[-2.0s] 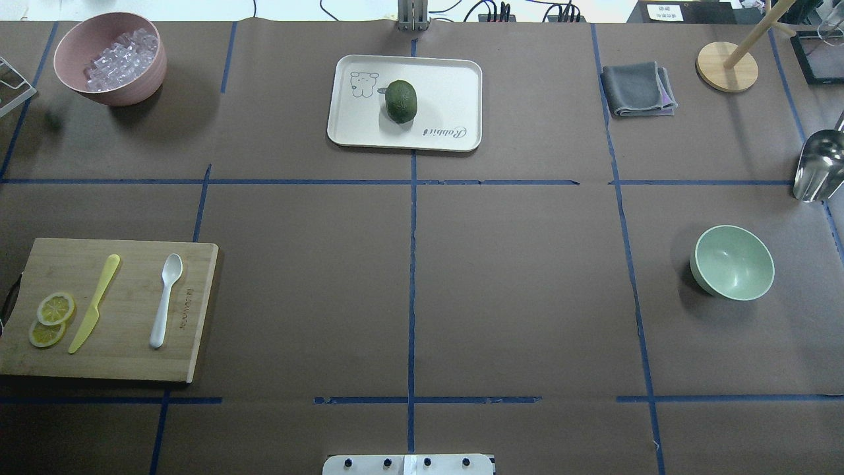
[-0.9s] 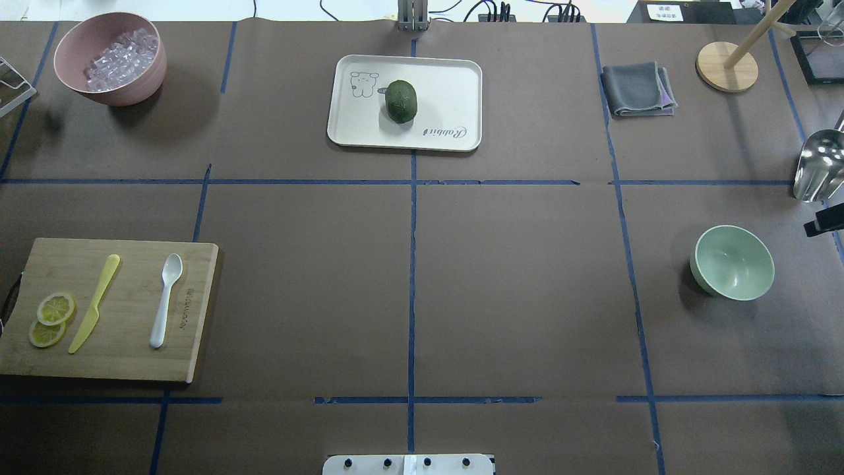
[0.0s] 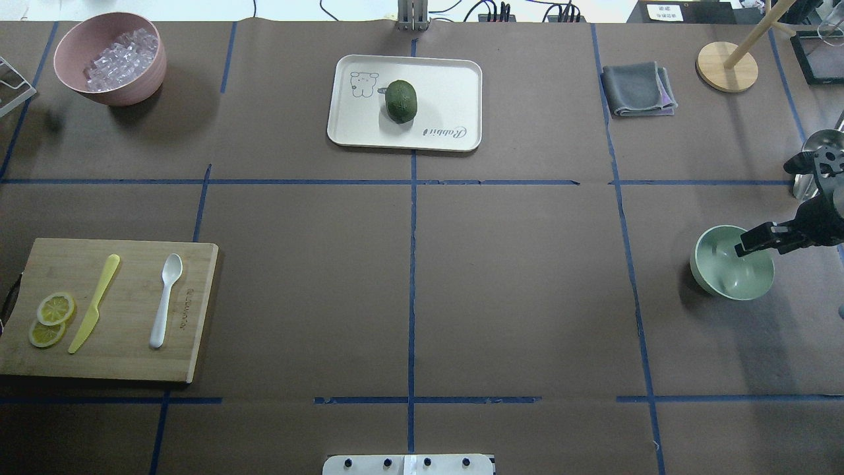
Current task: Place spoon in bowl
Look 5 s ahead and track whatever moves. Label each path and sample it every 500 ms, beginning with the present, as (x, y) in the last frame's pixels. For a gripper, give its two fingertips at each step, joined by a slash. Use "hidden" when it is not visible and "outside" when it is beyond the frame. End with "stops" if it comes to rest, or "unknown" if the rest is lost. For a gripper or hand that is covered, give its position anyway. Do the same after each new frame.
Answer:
light green bowl: (732, 263) (726, 260) (666, 219) (522, 218) (432, 246) (406, 262) stops
robot's right gripper: (737, 253)/(778, 250) (751, 261)/(762, 260) (708, 224)/(710, 224) (555, 223)/(557, 224) (450, 266)/(452, 266) (440, 275)/(443, 276) (434, 241)/(475, 253) (540, 161)/(592, 166) (728, 146)/(776, 134) outside outside

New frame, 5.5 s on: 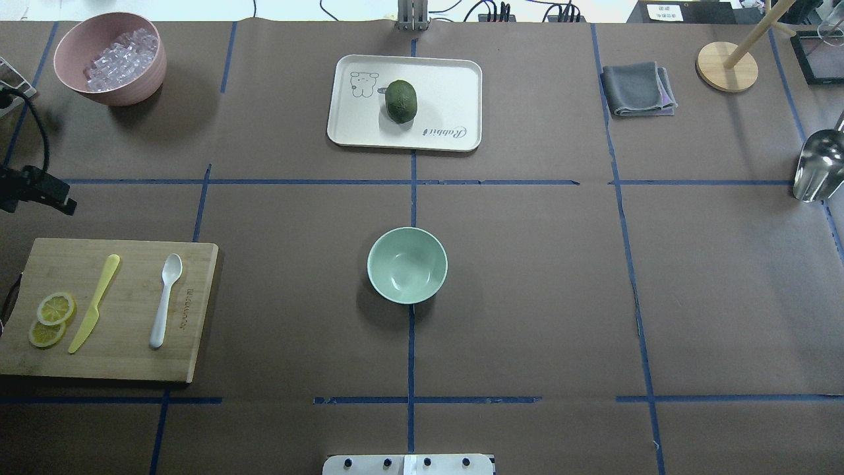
white plastic spoon: (166, 298) (166, 298) (166, 298) (166, 298) (166, 299) (170, 300) (184, 298) (202, 290) (332, 251) (387, 265) (410, 289)
robot's left gripper: (49, 227)/(105, 230) (113, 273)/(167, 276) (129, 285)/(180, 290) (145, 291)/(179, 295) (155, 295)/(180, 298) (165, 300)/(174, 301) (187, 295)/(196, 296) (258, 264)/(265, 265) (331, 250)/(339, 251) (396, 259)/(405, 260) (409, 284)/(419, 285)

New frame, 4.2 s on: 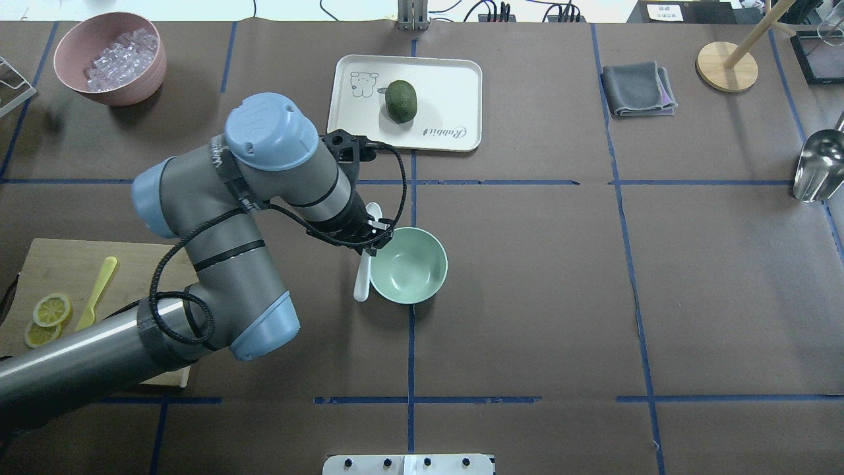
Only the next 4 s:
white plastic spoon: (368, 251) (403, 277) (411, 299) (410, 293) (409, 287) stops
robot's left gripper: (367, 251)/(375, 251) (406, 272)/(414, 272) (408, 287)/(422, 288) (386, 277)/(435, 281) (363, 248)/(414, 250) (264, 202)/(315, 210) (123, 177)/(175, 189) outside outside

